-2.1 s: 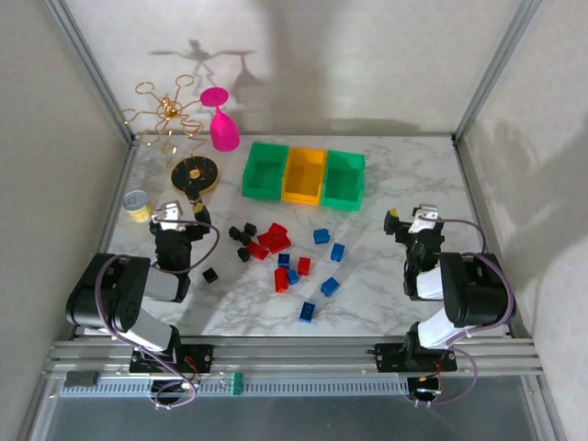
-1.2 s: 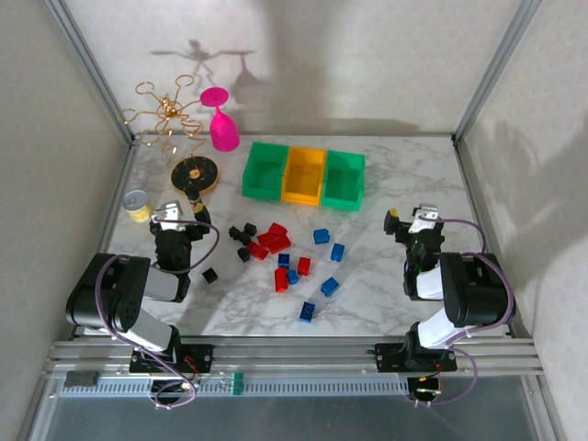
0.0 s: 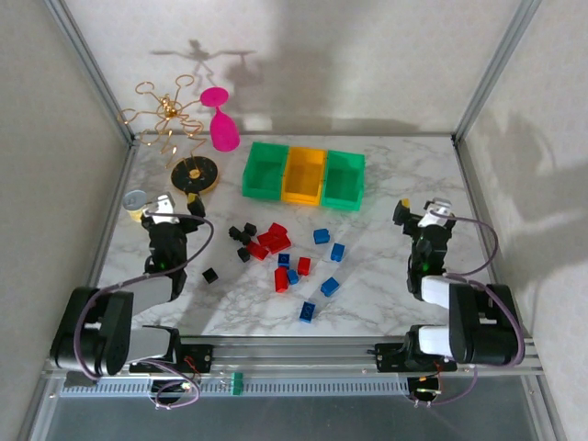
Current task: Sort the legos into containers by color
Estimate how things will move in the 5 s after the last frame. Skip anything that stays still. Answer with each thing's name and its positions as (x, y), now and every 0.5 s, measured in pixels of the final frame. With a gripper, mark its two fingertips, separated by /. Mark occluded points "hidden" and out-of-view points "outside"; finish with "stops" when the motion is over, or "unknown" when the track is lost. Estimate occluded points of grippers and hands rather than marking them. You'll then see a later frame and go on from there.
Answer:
robot's left gripper: (157, 205)/(190, 196) (154, 208)/(179, 188) (197, 219)/(224, 205) (250, 231)/(280, 226) (273, 244)/(299, 243) (276, 251)/(294, 251) (279, 255)/(290, 256) (277, 233)/(287, 233) (260, 174)/(269, 172) (256, 166)/(267, 164) (256, 167)/(272, 164)
robot's right gripper: (407, 200)/(439, 209) (406, 189)/(432, 204) (368, 207)/(394, 217) (334, 236)/(362, 241) (331, 240)/(359, 245) (333, 243)/(361, 248) (333, 244)/(361, 248) (332, 237)/(360, 241) (330, 213)/(357, 220) (332, 209)/(358, 217) (335, 208)/(361, 216)

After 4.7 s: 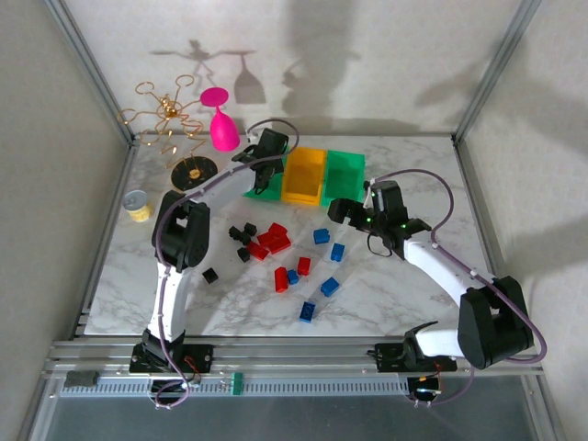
robot's left gripper: (257, 163)/(272, 160) (257, 180)/(274, 177) (287, 221)/(307, 224) (302, 223)/(320, 235) (315, 223)/(332, 239) (314, 226)/(326, 237) (311, 223)/(321, 231) (295, 196)/(307, 199) (271, 163)/(283, 161) (263, 159)/(278, 155) (264, 161)/(283, 157)
robot's right gripper: (333, 209)/(359, 217) (336, 212)/(363, 220) (349, 237)/(375, 246) (363, 236)/(387, 250) (362, 236)/(386, 250) (361, 235)/(384, 249) (361, 236)/(384, 249) (352, 226)/(374, 235) (332, 212)/(353, 220) (333, 210)/(355, 218) (337, 205)/(360, 214)

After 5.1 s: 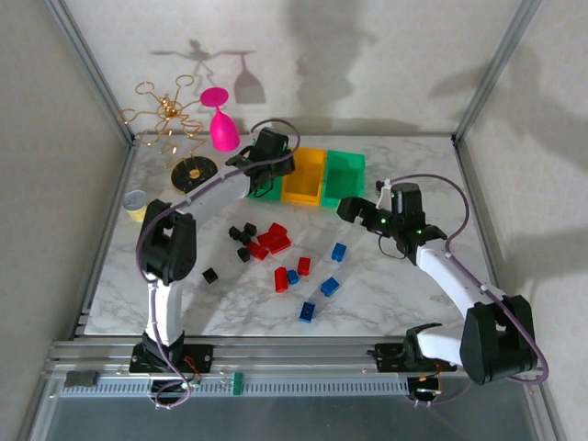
robot's left gripper: (269, 164)/(288, 160) (303, 210)/(325, 210) (320, 236)/(343, 238) (332, 248)/(351, 251) (333, 249)/(344, 252) (317, 229)/(327, 229) (265, 182)/(275, 180) (262, 165)/(272, 162) (258, 164)/(273, 161) (273, 200)/(290, 199) (284, 242)/(302, 243)
robot's right gripper: (339, 207)/(361, 216) (353, 225)/(377, 237) (361, 245)/(385, 260) (363, 245)/(386, 260) (361, 247)/(386, 260) (349, 241)/(372, 249) (328, 228)/(350, 234) (330, 224)/(353, 230) (331, 224)/(355, 230) (331, 231)/(355, 237) (337, 255)/(361, 261)

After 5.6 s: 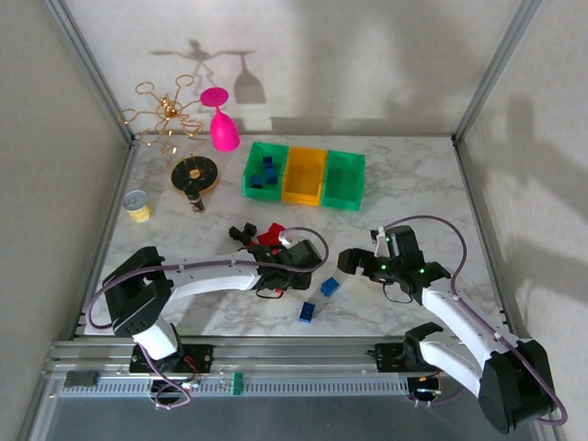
long red lego brick: (281, 279) hidden hidden hidden hidden (267, 271) (267, 271) (267, 271) (267, 271) hidden hidden
robot's left gripper: (287, 273)/(304, 275) (290, 276)/(307, 278) (289, 275)/(303, 277) (293, 273)/(300, 275) (291, 262)/(298, 263) (275, 203)/(283, 203) (267, 167)/(274, 165) (263, 166)/(272, 164) (266, 170)/(278, 167) (291, 225)/(305, 225) (315, 270)/(332, 275)
robot's right gripper: (339, 262)/(364, 269) (340, 263)/(364, 270) (340, 263)/(364, 270) (340, 263)/(364, 270) (337, 256)/(361, 263) (328, 235)/(350, 243) (325, 215)/(349, 224) (330, 213)/(353, 222) (338, 209)/(361, 220) (345, 228)/(370, 239) (356, 256)/(381, 270)

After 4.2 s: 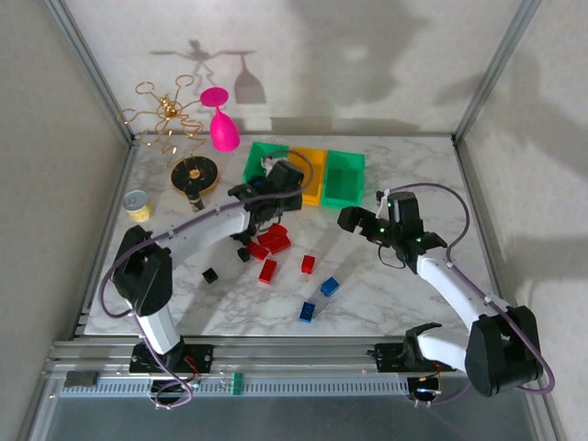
robot's left gripper: (281, 194)/(294, 193) (302, 247)/(318, 249) (317, 283)/(334, 291) (322, 286)/(337, 294) (326, 281)/(335, 286) (327, 272)/(336, 276) (293, 215)/(302, 216) (254, 171)/(263, 169) (257, 173)/(266, 172) (256, 172)/(268, 171) (267, 191)/(283, 190)
robot's right gripper: (341, 217)/(365, 228) (350, 242)/(375, 254) (360, 262)/(384, 277) (361, 264)/(386, 280) (361, 265)/(385, 281) (360, 262)/(385, 277) (349, 240)/(372, 252) (327, 224)/(350, 235) (326, 221)/(349, 231) (326, 218)/(349, 228) (329, 226)/(353, 235)

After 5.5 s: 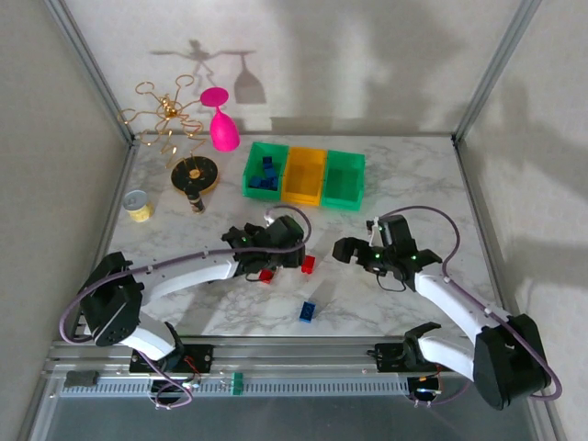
blue lego brick: (307, 312) hidden hidden hidden hidden hidden hidden hidden hidden hidden (259, 170)
robot's left gripper: (281, 251)/(299, 251) (293, 293)/(313, 297) (297, 310)/(317, 316) (299, 311)/(310, 314) (301, 304)/(310, 307) (275, 243)/(285, 243) (257, 184)/(266, 182) (256, 170)/(266, 167) (258, 173)/(272, 169) (271, 197)/(288, 194) (289, 246)/(309, 247)
robot's right gripper: (335, 252)/(359, 261) (339, 266)/(363, 276) (340, 267)/(364, 277) (340, 268)/(364, 278) (338, 264)/(361, 274) (320, 246)/(342, 252) (317, 227)/(341, 234) (319, 225)/(343, 233) (319, 225)/(343, 232) (327, 232)/(352, 239) (337, 258)/(363, 266)

